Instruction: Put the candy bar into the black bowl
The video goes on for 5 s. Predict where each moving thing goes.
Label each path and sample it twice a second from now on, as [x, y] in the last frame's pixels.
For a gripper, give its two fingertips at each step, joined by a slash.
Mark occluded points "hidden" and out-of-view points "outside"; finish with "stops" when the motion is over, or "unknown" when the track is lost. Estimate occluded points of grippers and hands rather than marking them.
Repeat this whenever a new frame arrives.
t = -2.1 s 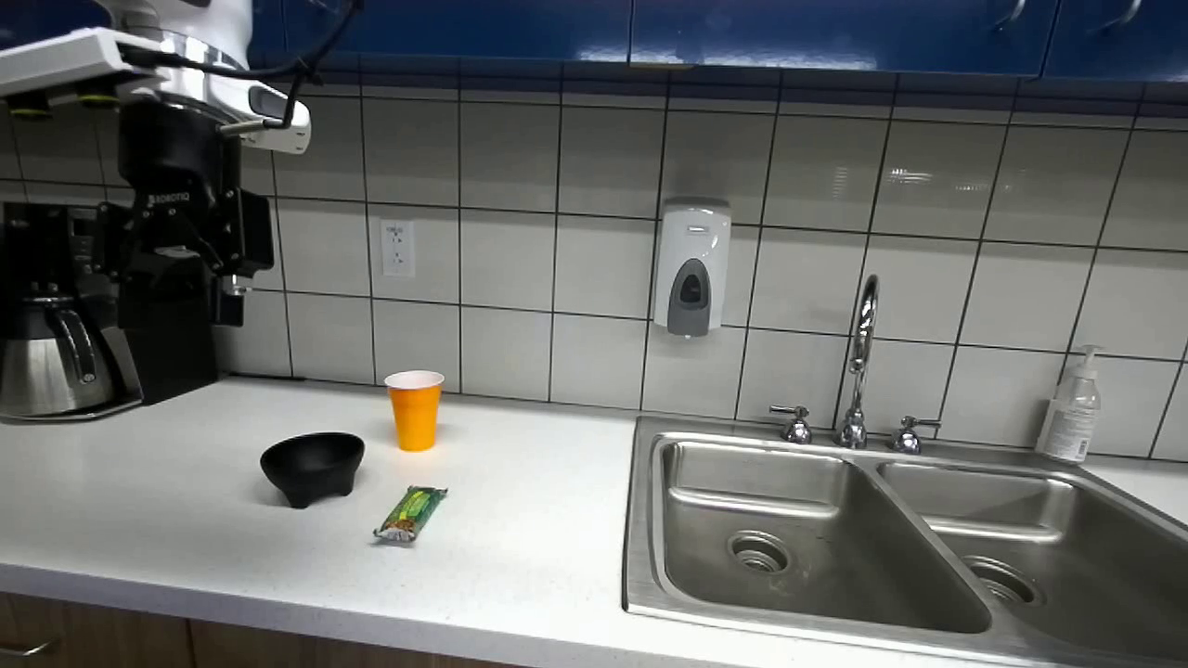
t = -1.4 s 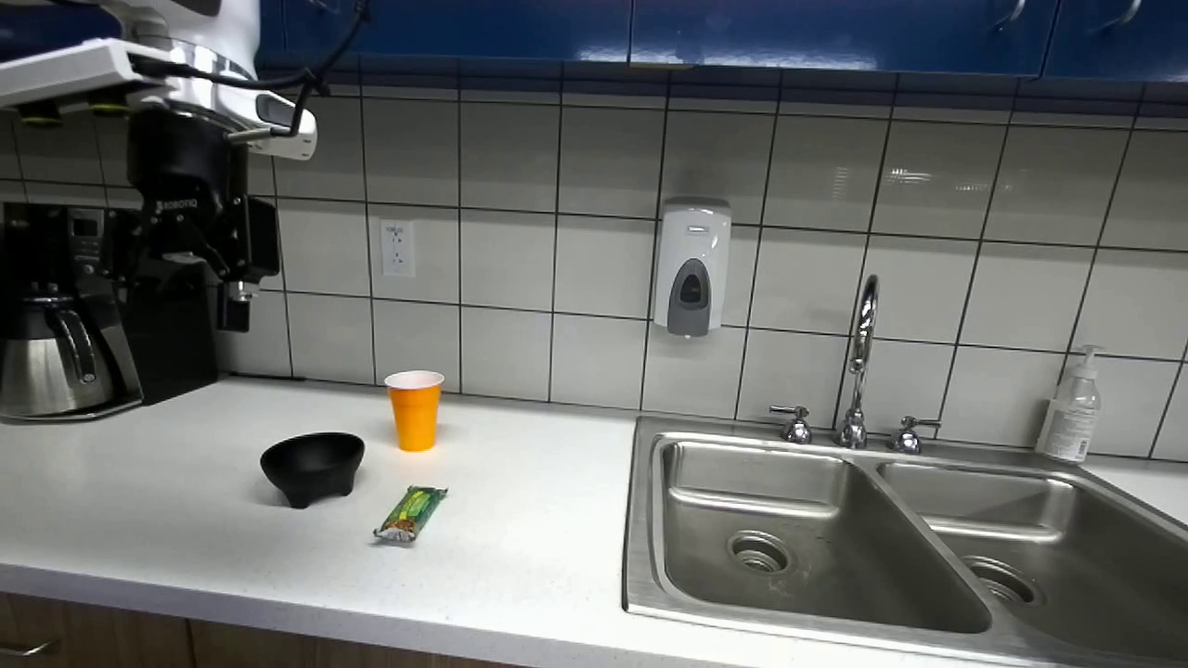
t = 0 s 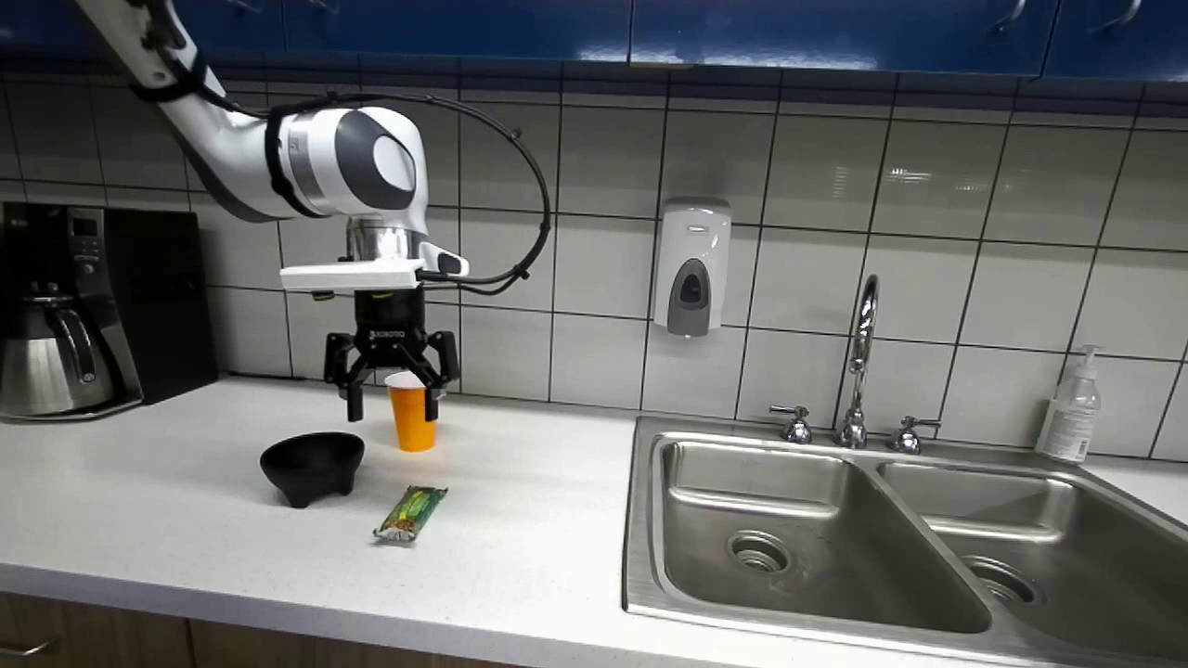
green candy bar: [410, 514] [410, 514] [410, 514] [410, 514] [410, 514] [413, 507] [416, 494] [415, 480] [390, 457] [358, 442] [325, 447]
gripper: [429, 420]/[357, 421] [451, 451]/[383, 453] [453, 473]/[387, 475] [452, 491]/[385, 494] [447, 513]/[378, 519] [437, 518]/[385, 523] [426, 521]/[393, 524] [441, 482]/[410, 482] [425, 455]/[393, 455] [377, 447]/[343, 449] [346, 457]/[308, 460]

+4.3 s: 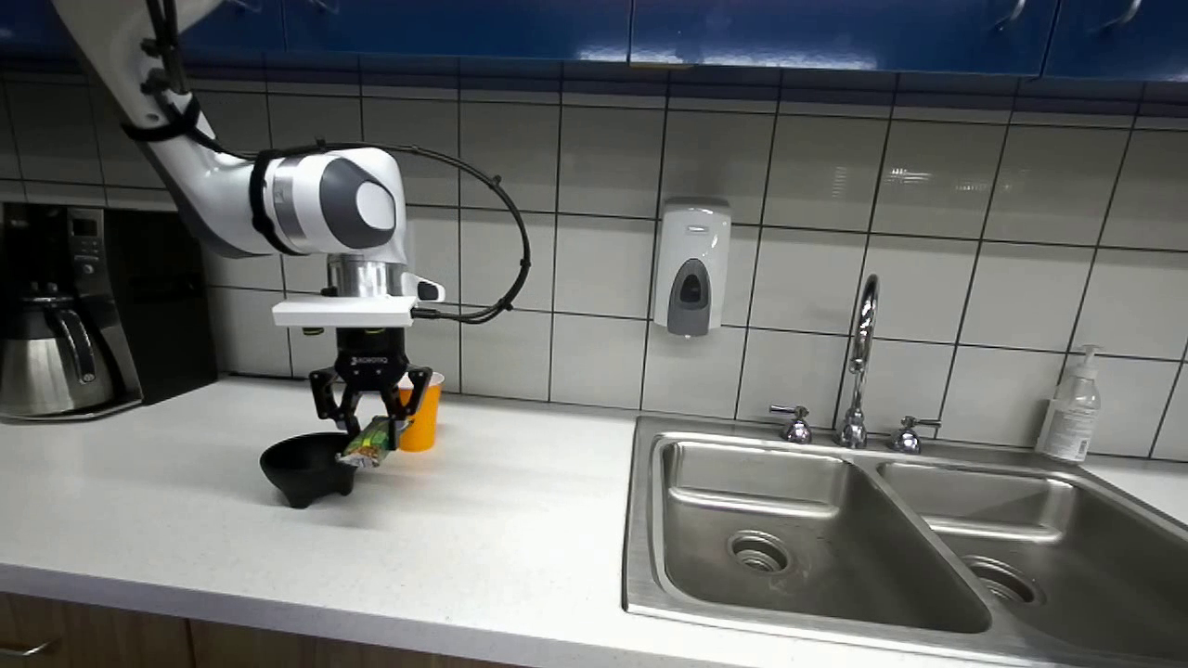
green candy bar: [373, 442] [329, 444] [316, 451] [307, 450] stops
gripper: [394, 449]/[360, 451] [352, 453]/[314, 455] [340, 459]/[301, 462] [331, 456]/[292, 460] [337, 466]/[300, 470] [335, 462]/[298, 466] [346, 456]/[288, 464] [359, 436]/[284, 445] [374, 396]/[298, 398] [360, 399]/[277, 401] [342, 395]/[252, 397]

